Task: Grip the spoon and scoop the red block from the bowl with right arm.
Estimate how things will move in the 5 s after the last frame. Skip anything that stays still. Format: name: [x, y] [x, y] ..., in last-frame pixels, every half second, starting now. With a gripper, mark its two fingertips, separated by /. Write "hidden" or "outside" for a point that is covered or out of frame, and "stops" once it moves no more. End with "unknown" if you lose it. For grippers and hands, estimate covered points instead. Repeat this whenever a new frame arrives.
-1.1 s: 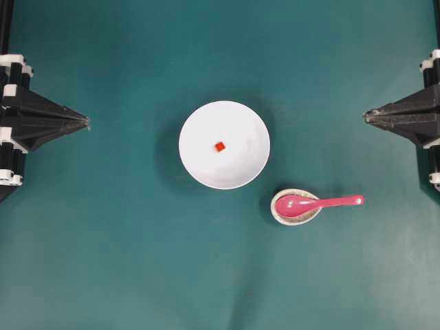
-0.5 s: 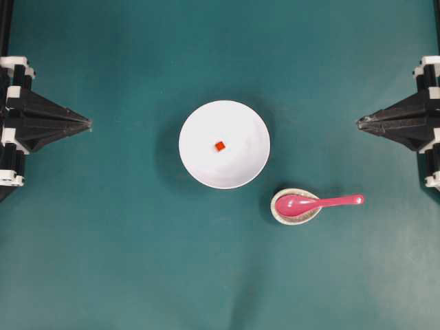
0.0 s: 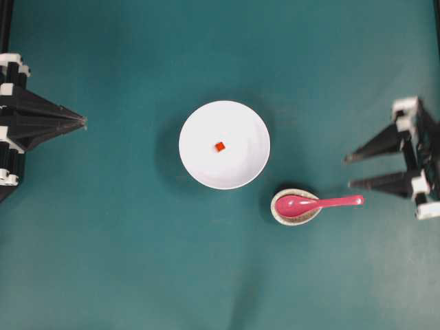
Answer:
pink spoon: [316, 204] [316, 204] [316, 204] [303, 192] [285, 177] [268, 162] [257, 151] [251, 144] [240, 141] stops
small red block: [220, 146] [220, 146] [220, 146] [220, 146] [220, 146] [220, 146] [219, 145] [213, 142] [200, 142] [201, 140] [206, 138]
robot's right gripper: [356, 199]/[345, 155] [352, 222]/[343, 185] [344, 221]/[339, 185] [341, 215]/[338, 192] [318, 216]/[315, 192] [288, 168]/[294, 147] [260, 161]/[266, 139] [259, 153]/[266, 132] [244, 149]/[251, 129] [239, 157]/[246, 136] [234, 155]/[241, 134]

